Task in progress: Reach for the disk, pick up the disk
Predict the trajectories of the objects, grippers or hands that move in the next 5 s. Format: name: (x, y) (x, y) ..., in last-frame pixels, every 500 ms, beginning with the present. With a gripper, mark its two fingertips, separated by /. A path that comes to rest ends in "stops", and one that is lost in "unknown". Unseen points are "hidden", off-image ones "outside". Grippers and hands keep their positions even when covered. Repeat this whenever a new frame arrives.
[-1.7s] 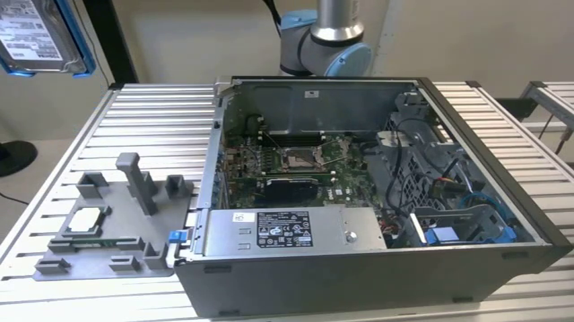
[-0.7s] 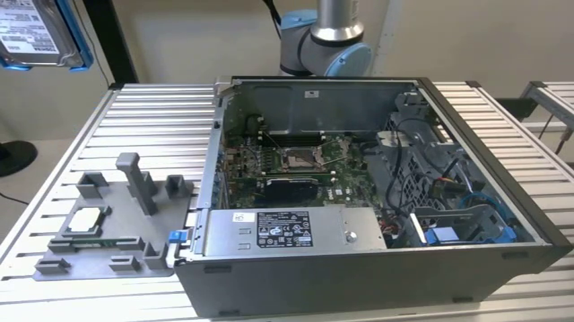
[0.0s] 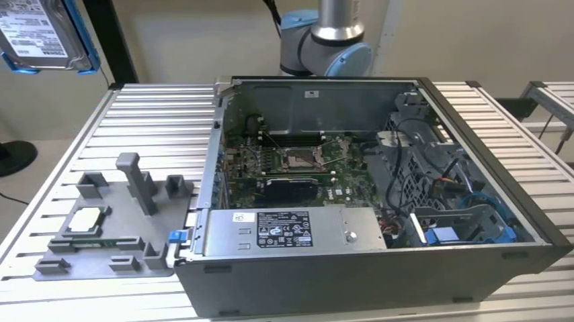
hard disk in blue caddy: (30, 16) (41, 18) (50, 20) (57, 21) (64, 22) (69, 22) (75, 23) (83, 23) (91, 23) (98, 24) (104, 24)
black robot gripper: outside outside (11, 5)/(16, 2) (18, 6)/(23, 3) (25, 7)/(31, 5) (31, 8)/(36, 5) (39, 8)/(44, 6) (47, 9)/(52, 6) (56, 10)/(60, 7) (63, 10)/(68, 8) (70, 11)/(75, 8)

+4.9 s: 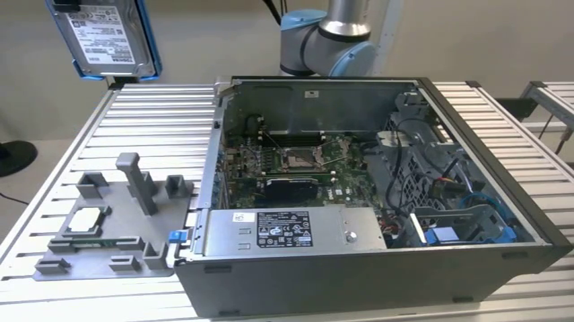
hard disk in blue caddy: (103, 24) (108, 24) (114, 25) (119, 25) (127, 25) (137, 26) (147, 26) (157, 27) (167, 27) (176, 27) (185, 28)
black robot gripper: (69, 11)/(74, 8) (75, 12)/(79, 9) (81, 12)/(85, 10) (86, 13)/(91, 10) (96, 14)/(100, 11) (107, 14)/(111, 12) (118, 15)/(122, 12) (129, 16)/(133, 13) (139, 17)/(143, 14) (149, 17)/(152, 15) (159, 18)/(161, 15)

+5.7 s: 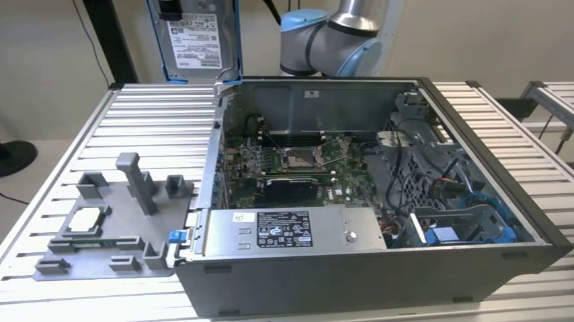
hard disk in blue caddy: (196, 28) (202, 28) (209, 29) (216, 29) (223, 29) (231, 30) (246, 30) (260, 30) (275, 30) (289, 30) (302, 30)
black robot gripper: (171, 19)/(174, 16) (178, 19)/(181, 17) (185, 20)/(187, 17) (192, 20)/(194, 18) (200, 21)/(202, 18) (210, 22)/(212, 19) (225, 22)/(226, 20) (240, 23)/(241, 20) (255, 23)/(256, 21) (269, 23)/(269, 21) (283, 24)/(283, 21)

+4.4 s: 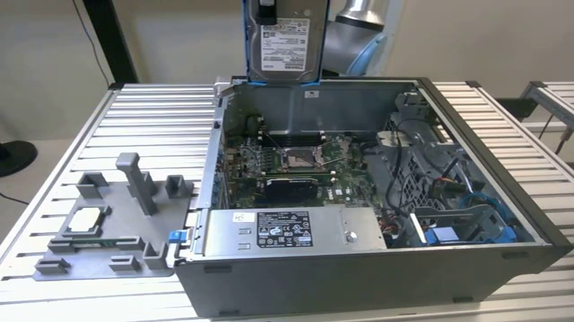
hard disk in blue caddy: (286, 30) (300, 30) (312, 30) (324, 30) (335, 30) (345, 31) (355, 31) (364, 31) (374, 32) (384, 32) (389, 32)
black robot gripper: (266, 23)/(266, 21) (280, 24)/(280, 21) (294, 24)/(293, 22) (307, 25)/(306, 22) (318, 25)/(317, 22) (329, 26)/(328, 23) (339, 26)/(338, 24) (349, 27)/(347, 24) (359, 27)/(357, 24) (370, 28)/(368, 25) (376, 28)/(374, 25)

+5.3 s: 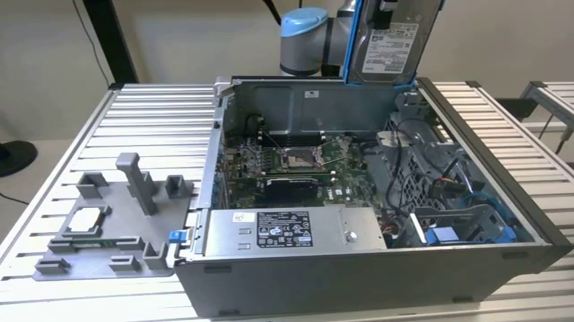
hard disk in blue caddy: (393, 32) (396, 33) (399, 33) (400, 33) (401, 33) (402, 34) (403, 35) (406, 37) (410, 39) (413, 42) (418, 45)
black robot gripper: (379, 28)/(378, 25) (383, 28)/(381, 26) (387, 29)/(384, 26) (388, 29)/(385, 26) (388, 29)/(386, 26) (389, 29)/(386, 27) (391, 31)/(388, 28) (393, 33)/(390, 30) (395, 36)/(393, 33) (399, 39)/(396, 36) (403, 43)/(400, 40)

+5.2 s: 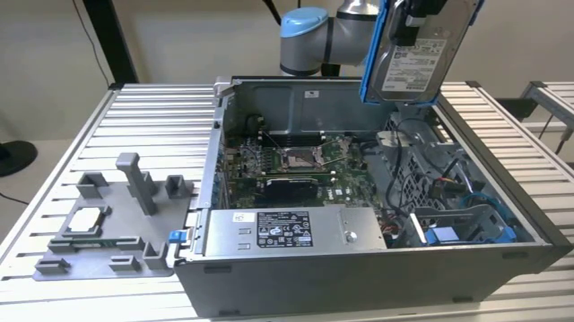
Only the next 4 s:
hard disk in blue caddy: (420, 46) (423, 48) (426, 51) (429, 53) (432, 55) (435, 58) (437, 60) (440, 62) (442, 64)
black robot gripper: (404, 45)/(401, 41) (407, 48)/(404, 44) (410, 51)/(407, 48) (413, 54)/(409, 51) (416, 58)/(412, 54) (419, 61)/(415, 57) (421, 63)/(417, 59) (424, 66)/(420, 62) (426, 69)/(422, 64)

